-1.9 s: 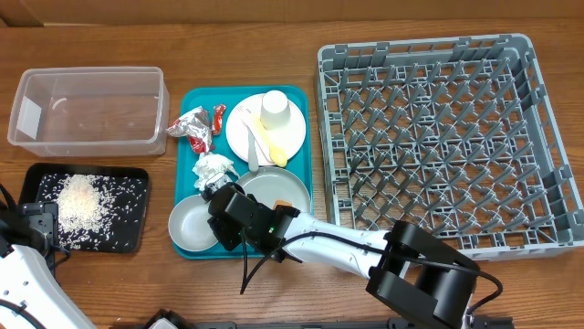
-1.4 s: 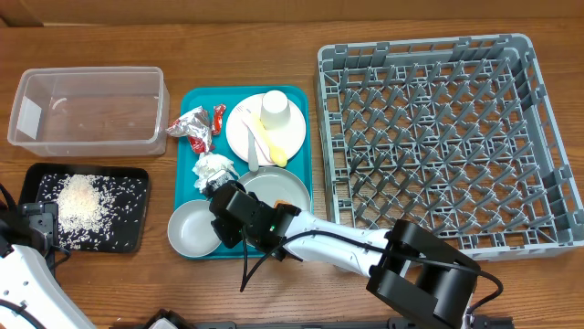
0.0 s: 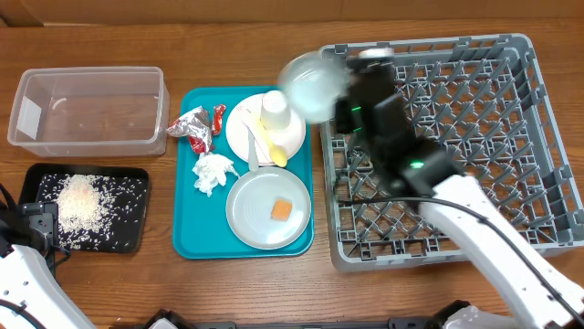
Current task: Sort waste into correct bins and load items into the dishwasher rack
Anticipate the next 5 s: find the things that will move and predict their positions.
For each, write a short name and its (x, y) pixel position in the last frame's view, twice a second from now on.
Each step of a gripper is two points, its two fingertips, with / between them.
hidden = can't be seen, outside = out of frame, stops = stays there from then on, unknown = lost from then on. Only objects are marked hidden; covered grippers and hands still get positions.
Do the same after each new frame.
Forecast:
small white bowl: (313, 87) (469, 55) (488, 64) (478, 74) (483, 75) (485, 78) (483, 85) (479, 91) (457, 96) (438, 100) (434, 100)
robot's right gripper: (366, 87)/(366, 87) (511, 76)/(512, 76) (512, 79)/(512, 79) (499, 87)/(500, 87) (500, 75)/(500, 75) (495, 83)/(496, 83) (504, 66)/(504, 66) (490, 78)/(492, 78) (452, 80)/(462, 76) (394, 87)/(436, 83) (474, 63)/(478, 65)

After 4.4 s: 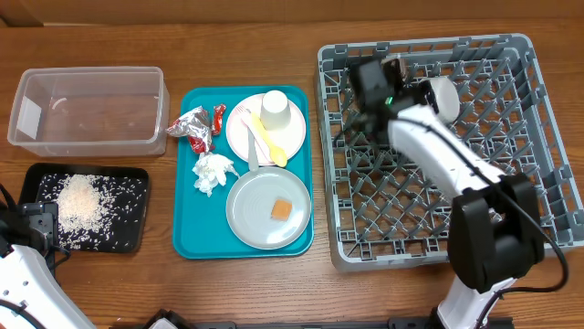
small white bowl: (439, 100) (435, 100) (430, 100) stops
robot's left gripper: (46, 284)/(45, 227) (46, 284)/(45, 227) (46, 284)/(45, 227) (46, 284)/(45, 227) (46, 284)/(45, 227) (46, 284)/(45, 227) (46, 284)/(45, 227) (46, 284)/(45, 227) (92, 265)/(89, 209) (136, 197)/(165, 159) (157, 194)/(204, 172)
robot's right gripper: (400, 103)/(437, 94) (451, 52)/(468, 58) (474, 89)/(474, 89) (427, 98)/(427, 98) (414, 79)/(433, 89) (357, 67)/(398, 86) (398, 58)/(446, 76) (493, 63)/(539, 94) (499, 64)/(545, 95) stops

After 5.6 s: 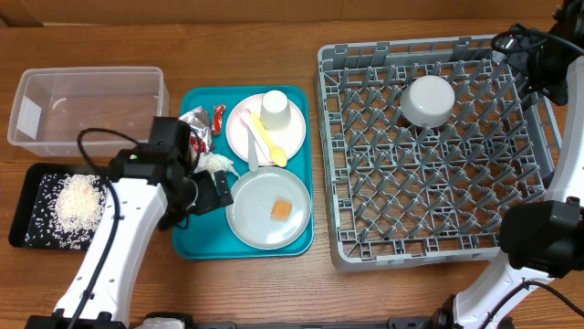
grey plate: (268, 207) (268, 207) (268, 209) (268, 211) (260, 208) (230, 189) (164, 180) (98, 193) (46, 211) (18, 218) (34, 212)
orange food cube: (281, 210) (281, 210) (281, 212) (280, 215) (272, 211) (245, 190) (182, 175) (119, 184) (67, 200) (40, 210) (57, 205)
robot's left gripper: (185, 216)/(229, 199) (211, 216)/(251, 207) (215, 221)/(244, 214) (231, 222)/(231, 222) (222, 223)/(222, 223) (191, 200)/(192, 200) (127, 216)/(127, 216) (50, 244)/(50, 244) outside outside outside

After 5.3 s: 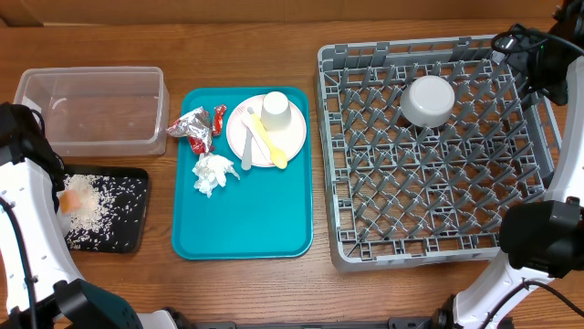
grey plate: (44, 208) (46, 178) (47, 147) (158, 151) (258, 194) (257, 205) (256, 213) stops
orange food cube: (68, 201) (100, 202) (132, 203) hidden hidden hidden hidden hidden hidden (132, 203) (132, 203)
robot's left gripper: outside (1, 237)/(2, 237) (21, 195)/(21, 195) (161, 174)/(161, 173) (216, 211)/(216, 211) (214, 227)/(220, 224) (193, 237)/(234, 219) (148, 199)/(191, 172) (108, 204)/(147, 168) (80, 193)/(121, 155) (79, 194)/(120, 156)
robot's right gripper: (499, 64)/(545, 96) (499, 64)/(545, 95) (499, 64)/(545, 95) (499, 64)/(545, 95) (499, 64)/(545, 95) (499, 64)/(545, 95) (504, 47)/(549, 80) (430, 72)/(465, 92) (304, 148)/(352, 133) (277, 191)/(313, 174) (278, 201)/(301, 191)

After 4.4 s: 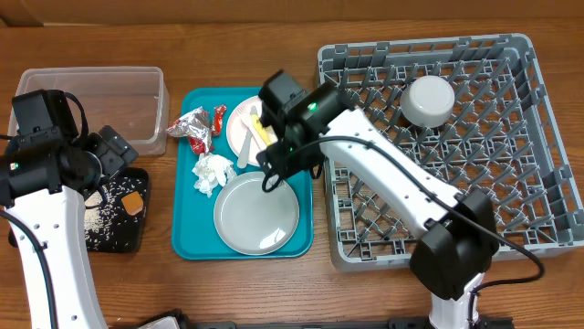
grey plate: (256, 213) (256, 213) (255, 213) (251, 212) (257, 198) (294, 157) (398, 112) (437, 141) (440, 152) (423, 156) (419, 158)
robot's right gripper: (277, 185)/(315, 167) (277, 200)/(302, 189) (284, 206)/(300, 199) (294, 200)/(294, 200) (298, 186)/(298, 185) (358, 153)/(358, 153) (459, 128)/(460, 128) (508, 166)/(508, 166) (500, 175)/(501, 175) (480, 173)/(480, 173) (484, 168)/(485, 168)

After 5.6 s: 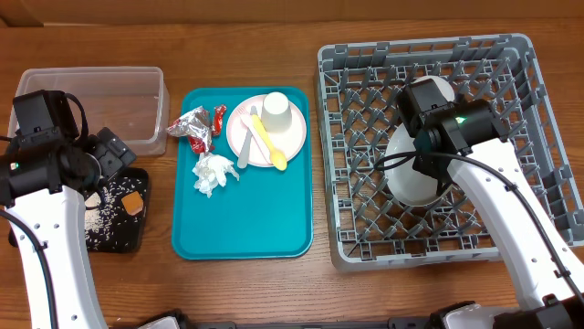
crumpled white napkin: (214, 173) (214, 173) (214, 173) (214, 173) (214, 173) (214, 174) (212, 177) (205, 162) (155, 109) (90, 88) (86, 114)
robot's left gripper: (78, 195)/(119, 156) (78, 195)/(119, 156) (92, 198)/(132, 160) (140, 180)/(179, 149) (187, 178)/(228, 159) (200, 176)/(237, 164) (213, 176)/(215, 176) (209, 169)/(209, 169) (156, 97)/(156, 97) (66, 90)/(70, 87) (48, 110)/(88, 80)
robot's right gripper: (466, 173)/(473, 175) (435, 114)/(494, 138) (441, 91)/(499, 119) (495, 58)/(551, 96) stops

